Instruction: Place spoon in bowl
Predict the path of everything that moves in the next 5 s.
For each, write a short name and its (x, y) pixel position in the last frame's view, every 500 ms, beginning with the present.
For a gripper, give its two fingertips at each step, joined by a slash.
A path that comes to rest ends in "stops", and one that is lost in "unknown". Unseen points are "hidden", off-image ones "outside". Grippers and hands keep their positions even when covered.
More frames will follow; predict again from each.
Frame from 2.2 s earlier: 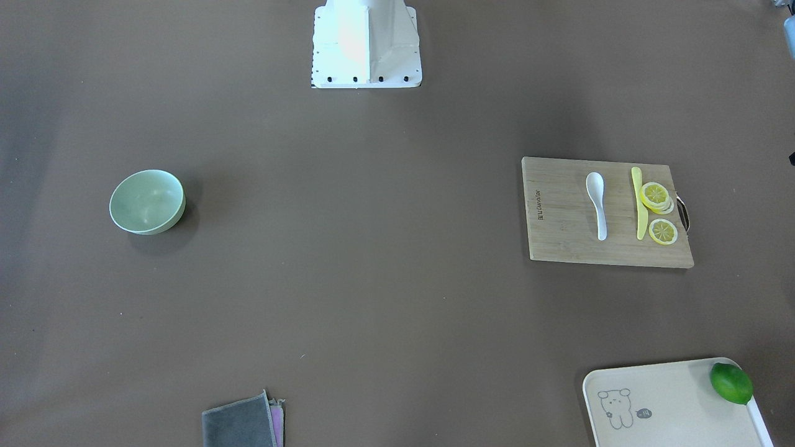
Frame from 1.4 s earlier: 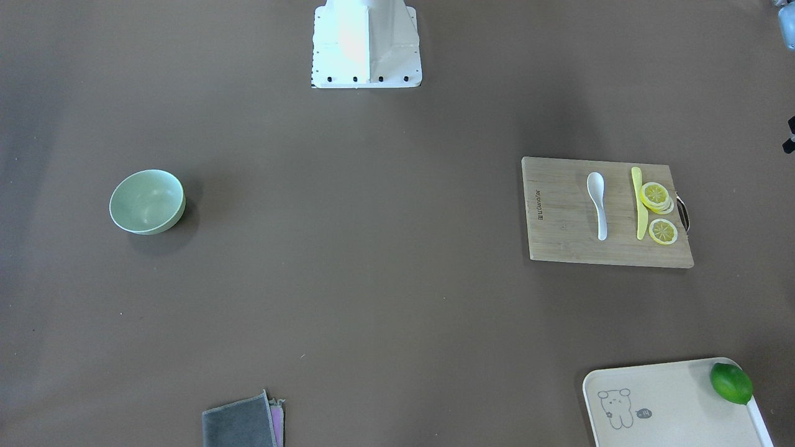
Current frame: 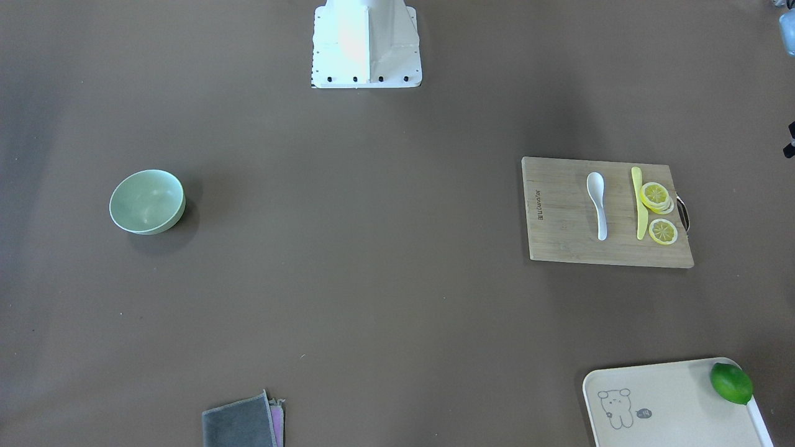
mint green bowl: (148, 202) (148, 202) (148, 202) (148, 202) (148, 202) (157, 201) (168, 200) (187, 197) (258, 185) (329, 174) (360, 169)
robot's left gripper: outside/(788, 156) outside/(781, 157) (749, 184)/(705, 178) (672, 201)/(631, 198) (641, 204)/(600, 202) (638, 205)/(597, 203) (632, 209)/(593, 208) (618, 212)/(590, 211) (609, 213)/(589, 212) (605, 213)/(587, 213) (601, 214)/(591, 213)
robot's right gripper: outside outside outside (64, 210)/(20, 216) (120, 206)/(77, 214) (134, 205)/(102, 211) (126, 207)/(123, 207) (154, 204)/(152, 205) (249, 191)/(248, 192) (310, 174)/(308, 175) (331, 168)/(330, 168)

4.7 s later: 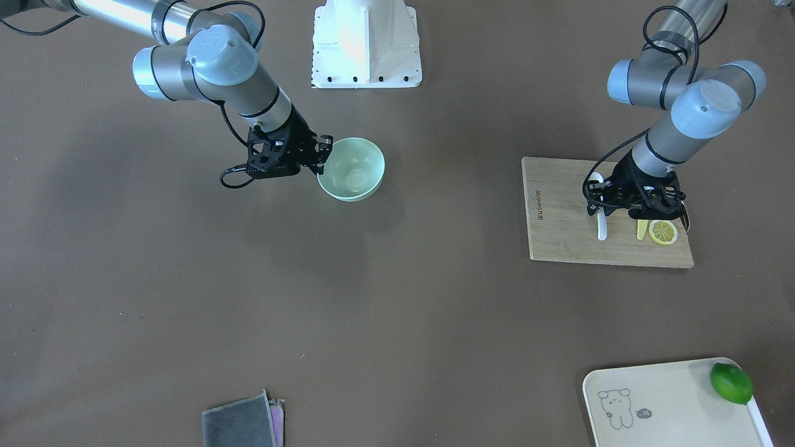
mint green bowl: (350, 170) (365, 168) (375, 168) stops
white spoon: (598, 202) (587, 199) (549, 192) (475, 181) (437, 181) (400, 181) (383, 181) stops
robot's left gripper: (604, 214)/(588, 213) (599, 213)/(592, 213) (558, 206)/(551, 206) (463, 188)/(456, 187) (394, 179)/(386, 179) (424, 177)/(392, 174) (526, 187)/(484, 180) (690, 192)/(646, 179) outside/(759, 164) outside/(790, 147) outside/(791, 148)
robot's right gripper: (320, 171)/(318, 171) (334, 167)/(332, 167) (346, 168)/(344, 168) (341, 177)/(320, 179) (272, 188)/(229, 194) (239, 198)/(195, 203) (158, 213)/(112, 217) (4, 213)/outside outside outside outside

